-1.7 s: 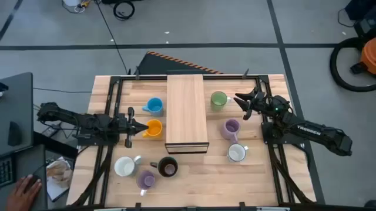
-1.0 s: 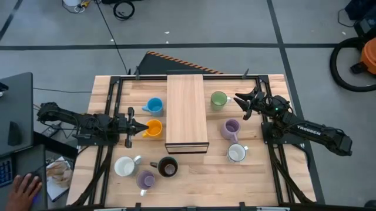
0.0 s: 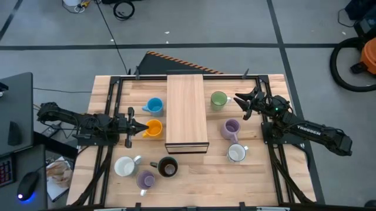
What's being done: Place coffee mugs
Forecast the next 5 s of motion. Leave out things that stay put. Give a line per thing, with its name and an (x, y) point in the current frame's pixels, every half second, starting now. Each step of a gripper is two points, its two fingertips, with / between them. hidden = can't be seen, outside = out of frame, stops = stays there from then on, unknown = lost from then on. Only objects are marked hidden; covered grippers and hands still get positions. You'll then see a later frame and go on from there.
robot's left gripper: (149, 127)/(149, 127) (149, 127)/(149, 127) (149, 127)/(149, 127) (143, 118)/(143, 119) (143, 118)/(143, 119) (142, 110)/(142, 110) (142, 113)/(142, 114) stops
robot's right gripper: (233, 98)/(235, 94) (233, 98)/(235, 94) (234, 96)/(236, 92) (232, 95)/(234, 92) (224, 102)/(226, 98) (220, 107)/(220, 102) (219, 109)/(219, 102) (219, 108)/(218, 102) (220, 109)/(219, 105) (221, 108)/(221, 107) (217, 90)/(217, 89)

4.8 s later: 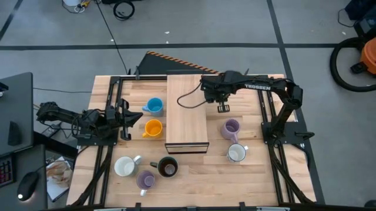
robot's right gripper: (219, 98)/(219, 97) (212, 86)/(211, 85) (201, 86)/(201, 85) (200, 85)/(200, 84) (200, 83)/(200, 82) (199, 83)/(198, 80) (198, 82)/(198, 77) (195, 80)/(195, 75) (196, 81)/(196, 73) (197, 83)/(196, 72) (208, 82)/(210, 71)

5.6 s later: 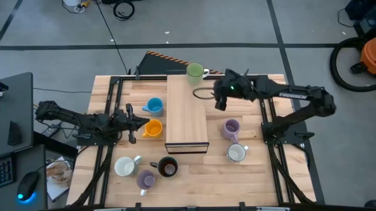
blue mug: (154, 107) (154, 107) (154, 107) (154, 107) (154, 107) (154, 107) (153, 106) hidden hidden (170, 80) (170, 79)
robot's left gripper: (150, 119)/(150, 119) (151, 105)/(151, 105) (154, 106)/(154, 106) (156, 109)/(157, 111) (157, 111)/(157, 116) (155, 108)/(156, 113) (155, 111)/(155, 112) (149, 101)/(149, 102) (158, 85)/(157, 86) (170, 86)/(169, 87) (169, 83)/(169, 84)
robot's right gripper: (211, 94)/(214, 84) (211, 102)/(214, 93) (213, 111)/(215, 102) (213, 114)/(215, 104) (213, 117)/(214, 107) stops

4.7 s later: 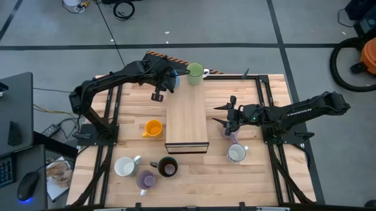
robot's left gripper: (169, 85)/(169, 86) (170, 83)/(169, 85) (171, 83)/(171, 85) (174, 79)/(173, 84) (172, 76)/(172, 80) (172, 74)/(172, 78) (172, 73)/(172, 78) (170, 74)/(170, 78) (160, 90)/(161, 95) (152, 123)/(153, 128) (156, 131)/(158, 135)

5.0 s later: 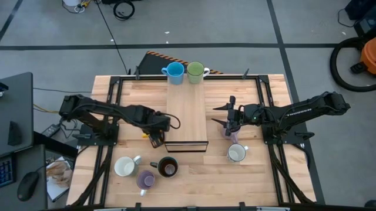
yellow mug: (153, 128) (153, 128) hidden hidden hidden hidden hidden (163, 91) hidden (173, 90) (173, 90)
robot's left gripper: (156, 131)/(158, 135) (159, 132)/(161, 136) (151, 131)/(153, 134) (152, 130)/(153, 134) (154, 127)/(155, 130) (152, 128)/(153, 130) (154, 116)/(154, 117) (162, 97)/(163, 98) (173, 97)/(173, 98) stops

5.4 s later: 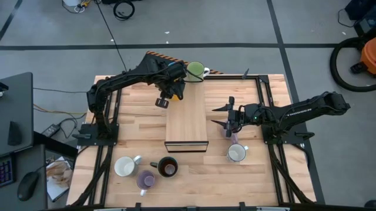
robot's left gripper: (174, 93)/(173, 95) (173, 89)/(172, 93) (173, 89)/(171, 92) (173, 90)/(172, 94) (171, 87)/(170, 91) (171, 86)/(170, 92) (172, 99)/(172, 105) (167, 103)/(168, 108) (166, 108)/(167, 113) (167, 113)/(167, 117) (163, 109)/(164, 113)
robot's right gripper: (211, 120)/(212, 111) (211, 120)/(212, 111) (211, 120)/(212, 111) (211, 120)/(212, 111) (211, 120)/(212, 111) (211, 120)/(212, 111) (211, 121)/(212, 111) (212, 123)/(213, 114) (216, 121)/(217, 112) (218, 125)/(221, 117) (224, 130)/(228, 122)

